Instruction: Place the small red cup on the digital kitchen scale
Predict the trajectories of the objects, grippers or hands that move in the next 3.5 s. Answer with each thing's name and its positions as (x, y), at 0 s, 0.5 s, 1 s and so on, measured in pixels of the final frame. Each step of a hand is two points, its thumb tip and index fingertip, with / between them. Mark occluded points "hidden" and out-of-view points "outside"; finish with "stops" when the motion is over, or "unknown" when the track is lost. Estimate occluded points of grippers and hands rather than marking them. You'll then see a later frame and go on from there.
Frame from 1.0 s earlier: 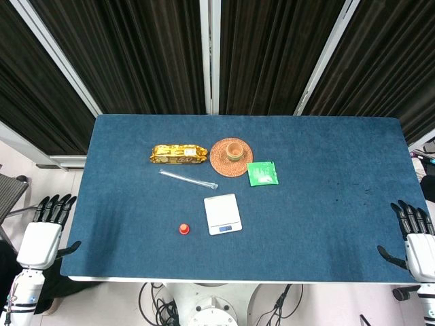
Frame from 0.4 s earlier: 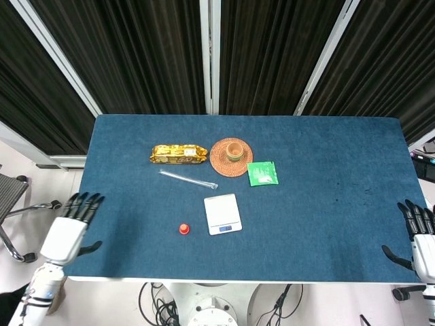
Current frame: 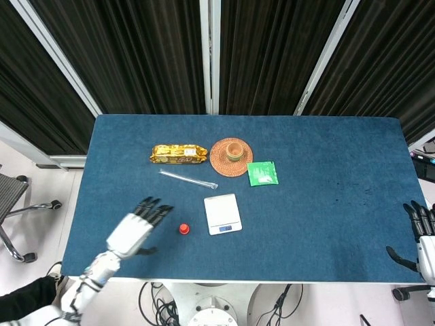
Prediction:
small red cup: (184, 229) (184, 229) (184, 229) (187, 227) (207, 214) (220, 211) stops
left robot hand: (156, 249)/(173, 207) (177, 244)/(192, 215) (180, 237)/(190, 222) (183, 235)/(192, 220) (203, 221)/(213, 206) (217, 217)/(227, 202) (213, 216)/(228, 194) (203, 215)/(222, 187)
right robot hand: (387, 247)/(404, 204) (395, 248)/(414, 205) (396, 247)/(415, 204) (394, 247)/(411, 205) (394, 245)/(412, 204) (398, 244)/(416, 203) stops

